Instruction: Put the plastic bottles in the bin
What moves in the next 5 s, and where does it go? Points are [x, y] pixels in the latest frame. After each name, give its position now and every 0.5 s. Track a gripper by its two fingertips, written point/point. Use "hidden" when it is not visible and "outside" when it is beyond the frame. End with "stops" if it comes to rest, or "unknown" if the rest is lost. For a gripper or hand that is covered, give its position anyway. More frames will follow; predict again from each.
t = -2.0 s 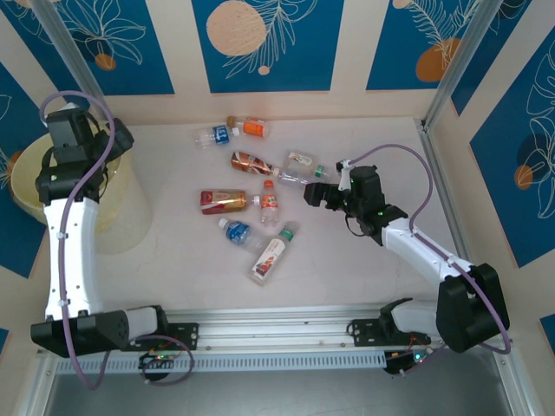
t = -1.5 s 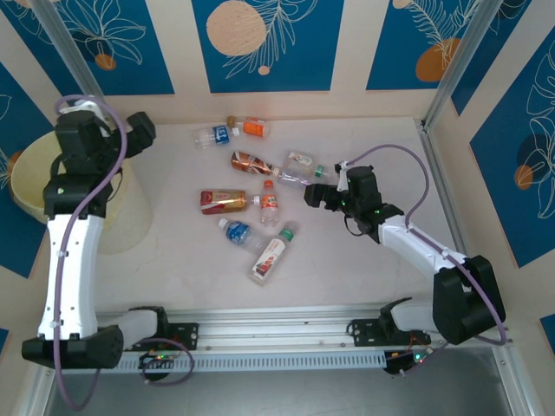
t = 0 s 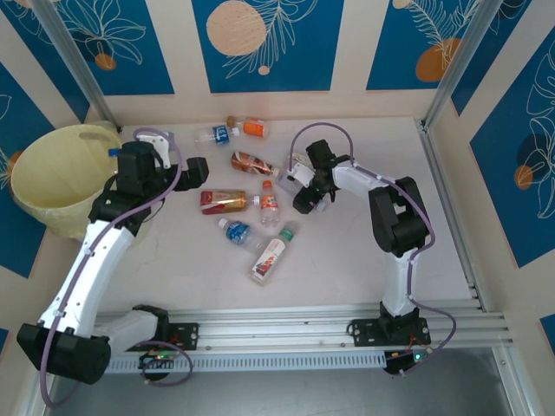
clear unlabeled bottle: [300, 190] [301, 191] [301, 185] [293, 184] [277, 184] [270, 184] [238, 167] [154, 125] [78, 128] [35, 158] hidden
robot's left gripper: [170, 166]/[202, 163] [175, 169]/[206, 164] [205, 171]/[229, 166] [257, 178]/[274, 179] [262, 178]/[279, 180] [269, 175]/[279, 175] [252, 168]/[263, 170] [147, 107]/[168, 106] [53, 129]/[74, 123] [11, 175]/[37, 163] [6, 177]/[45, 159]
robot's right gripper: [300, 206]/[313, 187] [306, 206]/[315, 195] [301, 201]/[312, 192] [283, 199]/[294, 194] [267, 197]/[275, 192] [260, 201]/[268, 196] [266, 193]/[284, 179] [306, 182]/[334, 183] [321, 173]/[348, 178] [321, 163]/[347, 170] [323, 165]/[349, 172]

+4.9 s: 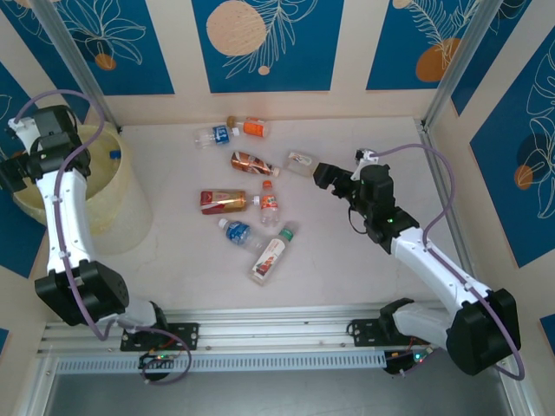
clear square bottle with green cap: [305, 165] [305, 165] [305, 165] [305, 165] [305, 165] [304, 166] [303, 168] [300, 167] [294, 172] [275, 176] [269, 175]
robot's left gripper: [5, 178]/[44, 162] [44, 162]/[80, 139] [127, 123]/[155, 110] [188, 139]/[213, 134] [175, 142]/[204, 141] [175, 145]/[204, 144] [190, 150]/[214, 150] [223, 158]/[242, 155] [261, 164]/[277, 162] [253, 166]/[273, 161] [252, 162]/[266, 159]
robot's right gripper: [321, 166]/[347, 173] [325, 170]/[352, 177] [314, 171]/[341, 166] [312, 174]/[331, 159] [318, 182]/[331, 165] [313, 181]/[319, 169] [315, 182]/[319, 174] [307, 188]/[314, 180] [284, 193]/[292, 188] [266, 196]/[272, 190] [259, 196]/[266, 189]

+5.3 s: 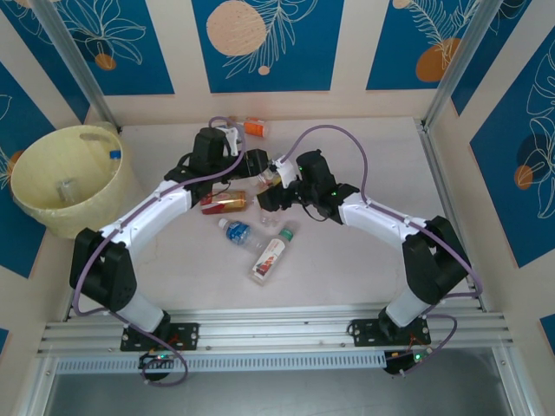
clear square bottle with green cap: [265, 174] [258, 175] [229, 168] [170, 139] [117, 124] [74, 131] [30, 139] hidden hidden hidden hidden
robot's left gripper: [255, 163]/[268, 160] [245, 161]/[259, 158] [216, 149]/[231, 146] [158, 122]/[179, 121] [88, 101]/[117, 96] [36, 118]/[63, 109] [10, 141]/[35, 132] [9, 158]/[46, 148] [54, 136]/[92, 127] [169, 145]/[204, 140] [203, 201]/[223, 176]
robot's right gripper: [257, 196]/[269, 186] [268, 195]/[289, 174] [310, 175]/[336, 166] [309, 175]/[333, 168] [301, 169]/[323, 162] [297, 168]/[320, 161] [297, 163]/[320, 156] [297, 162]/[320, 154] [298, 162]/[321, 154] [312, 174]/[338, 176] [318, 178]/[345, 182]

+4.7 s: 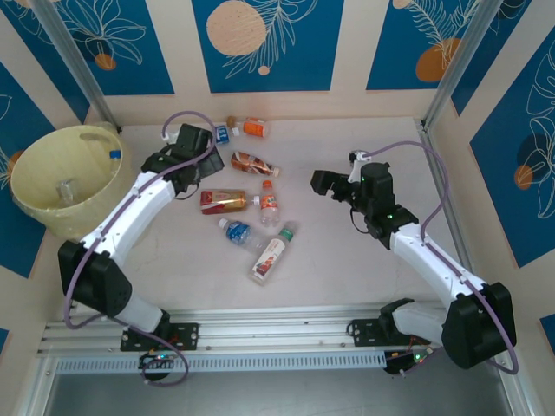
red and gold bottle: [228, 201] [228, 201] [227, 200] [226, 196] [224, 193] [223, 189] [216, 167] [210, 146] [153, 123] [70, 118] [78, 136]
robot's left gripper: [180, 173]/[211, 160] [209, 210]/[225, 183] [218, 215]/[227, 189] [215, 211]/[224, 186] [213, 203]/[220, 182] [211, 196]/[217, 179] [203, 180]/[213, 164] [197, 140]/[213, 130] [142, 117]/[166, 112] [44, 112]/[72, 101] [61, 134]/[85, 125]
robot's right gripper: [316, 174]/[342, 177] [323, 180]/[349, 185] [308, 210]/[332, 197] [310, 217]/[333, 201] [311, 219]/[335, 203] [311, 218]/[335, 203] [311, 217]/[335, 202] [300, 218]/[320, 197] [284, 212]/[302, 188] [278, 208]/[296, 184] [277, 214]/[295, 190]

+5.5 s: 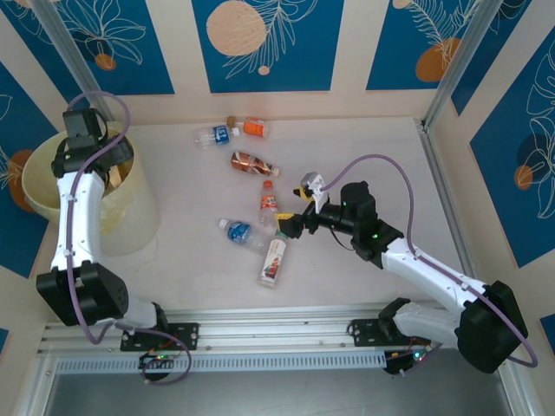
red and gold bottle: [111, 160] [105, 182] [102, 187] [100, 187] stops
wide blue-label water bottle: [245, 235] [245, 235] [245, 235] [245, 235] [245, 235] [245, 235] [244, 235] [243, 235] [238, 231] [225, 217] [225, 204]
robot's left gripper: [91, 158]/[120, 147] [93, 153]/[127, 138] [104, 140]/[137, 124] [152, 130]/[187, 123] [202, 200]/[231, 187] [227, 236]/[249, 212] [235, 248]/[254, 224] [239, 246]/[253, 227] [235, 241]/[245, 226] [224, 224]/[236, 212] [220, 201]/[236, 196]
robot's right gripper: [276, 215]/[294, 192] [275, 216]/[293, 193] [280, 205]/[303, 186] [283, 194]/[309, 182] [293, 192]/[321, 190] [298, 204]/[325, 198] [309, 216]/[336, 207] [314, 216]/[341, 208] [313, 216]/[340, 209] [310, 209]/[338, 204] [306, 196]/[334, 191]

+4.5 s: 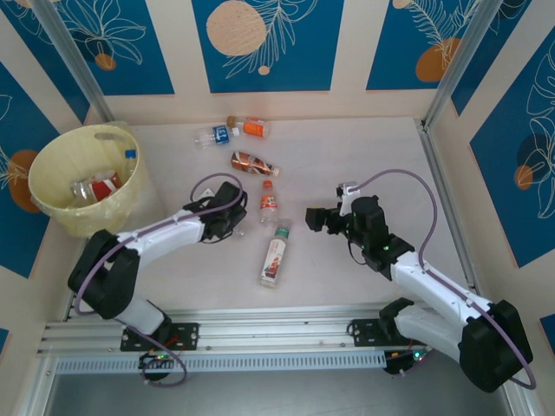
wide blue-label water bottle: [225, 217] [225, 205] [238, 172] [201, 144] [102, 147] [52, 172] hidden hidden hidden [79, 187] [79, 187]
robot's left gripper: [224, 224]/[236, 212] [221, 201]/[236, 196] [238, 170]/[254, 170] [201, 134]/[220, 138] [83, 136]/[107, 129] [50, 183]/[66, 168] [53, 204]/[75, 172] [48, 200]/[72, 166] [73, 181]/[97, 149] [159, 151]/[189, 135] [174, 164]/[205, 152]
robot's right gripper: [310, 209]/[338, 204] [306, 196]/[334, 191] [293, 204]/[317, 193] [289, 202]/[312, 186] [284, 202]/[305, 184] [281, 203]/[302, 185] [276, 202]/[297, 184] [271, 201]/[293, 183] [274, 195]/[300, 183] [270, 206]/[299, 206] [262, 268]/[294, 262]

